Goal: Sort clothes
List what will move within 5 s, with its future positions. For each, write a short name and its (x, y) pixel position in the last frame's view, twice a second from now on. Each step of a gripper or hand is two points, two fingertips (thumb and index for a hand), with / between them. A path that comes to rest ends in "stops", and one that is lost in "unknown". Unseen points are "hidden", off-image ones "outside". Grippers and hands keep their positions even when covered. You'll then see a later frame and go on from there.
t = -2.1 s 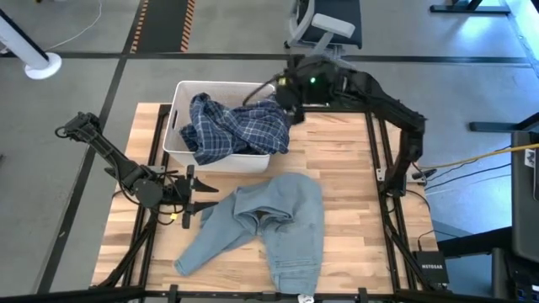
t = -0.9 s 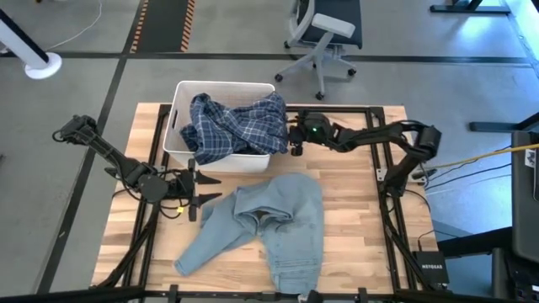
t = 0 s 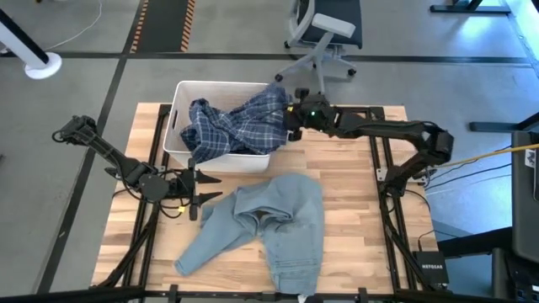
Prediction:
blue plaid shirt: (237, 125) (232, 115) (225, 126) stops
light blue jeans: (264, 229) (264, 229) (264, 229) (264, 229) (264, 229) (264, 229) (264, 229) (264, 229) (263, 230) (260, 236) (250, 245)
robot's left gripper: (221, 182)/(222, 193) (221, 178)/(223, 189) (222, 177)/(223, 187) (222, 178)/(224, 188) (221, 183)/(222, 193) (221, 191)/(221, 201) (211, 199)/(212, 208) (213, 205)/(215, 214) (224, 210)/(226, 218) (242, 214)/(243, 223) (248, 218)/(248, 227)
robot's right gripper: (280, 109)/(280, 109) (252, 78)/(252, 78) (228, 106)/(228, 103) (238, 99)/(238, 85) (275, 139)/(271, 125) (307, 192)/(304, 180) (316, 204)/(314, 192) (326, 205)/(324, 193) (316, 209)/(313, 198) (286, 216)/(283, 207) (257, 222)/(252, 213)

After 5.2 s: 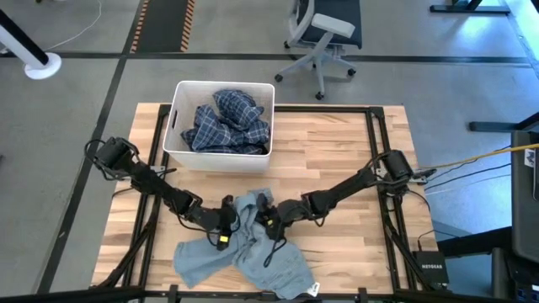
light blue jeans: (246, 248) (244, 247) (239, 234) (232, 211) (231, 176) (226, 143) (220, 122) (219, 113) (221, 115) stops
human hand: outside outside outside outside outside outside (259, 275)/(261, 253) (262, 275)/(265, 256) (268, 273)/(271, 261) (271, 273)/(273, 262) (271, 275)/(269, 260)
robot's left gripper: (250, 219)/(249, 228) (248, 218)/(248, 227) (240, 213)/(239, 223) (223, 187)/(222, 198) (216, 170)/(216, 181) (187, 108)/(193, 118) (169, 85)/(180, 91) (180, 110)/(189, 117) (185, 144)/(191, 152) (205, 120)/(211, 128) (210, 109)/(217, 114)
robot's right gripper: (249, 224)/(244, 215) (239, 218)/(239, 217) (245, 213)/(245, 212) (253, 199)/(252, 198) (246, 163)/(246, 162) (250, 63)/(251, 61) (239, 49)/(239, 48) (255, 76)/(255, 75) (254, 78)/(253, 76) (253, 79)/(252, 78) (250, 82)/(250, 81)

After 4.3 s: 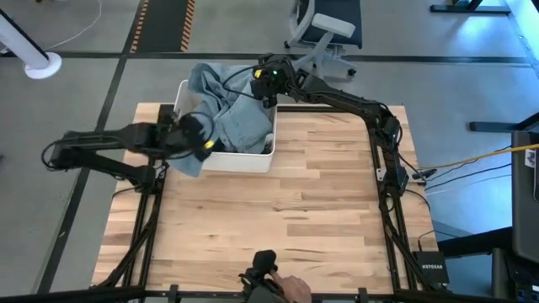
blue plaid shirt: (229, 130) (229, 131) (229, 131) (229, 131) (227, 134) (226, 138) stops
light blue jeans: (222, 115) (223, 115) (225, 115) (226, 114) (223, 120) (220, 125) stops
human hand: (271, 273)/(275, 263) (271, 274)/(271, 261) (271, 276)/(267, 258) (270, 277)/(264, 255) outside outside outside outside outside outside outside
robot's left gripper: (196, 125)/(203, 132) (207, 113)/(213, 119) (213, 121)/(219, 126) (210, 111)/(216, 116) (202, 100)/(208, 106) (202, 103)/(209, 110) (195, 98)/(202, 105) (201, 104)/(206, 111) (201, 134)/(202, 144) (199, 155)/(197, 165) (198, 184)/(193, 193)
robot's right gripper: (253, 79)/(252, 77) (252, 81)/(252, 79) (251, 84)/(250, 83) (250, 86)/(250, 85) (239, 116)/(238, 112) (239, 124)/(238, 120) (237, 101)/(236, 97) (245, 107)/(243, 99) (266, 110)/(264, 101) (281, 130)/(279, 121) (302, 152)/(302, 143)

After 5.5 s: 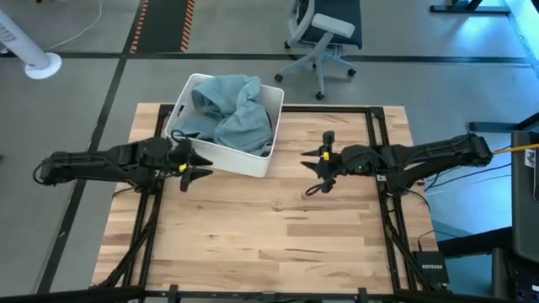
robot's left gripper: (213, 162)/(214, 170) (221, 177)/(219, 186) (215, 174)/(214, 183) (214, 176)/(213, 184) (213, 175)/(212, 183) stops
robot's right gripper: (301, 163)/(301, 155) (299, 174)/(299, 166) (310, 178)/(311, 170) (319, 177)/(320, 169) (326, 176)/(327, 169) (331, 174)/(332, 166) stops

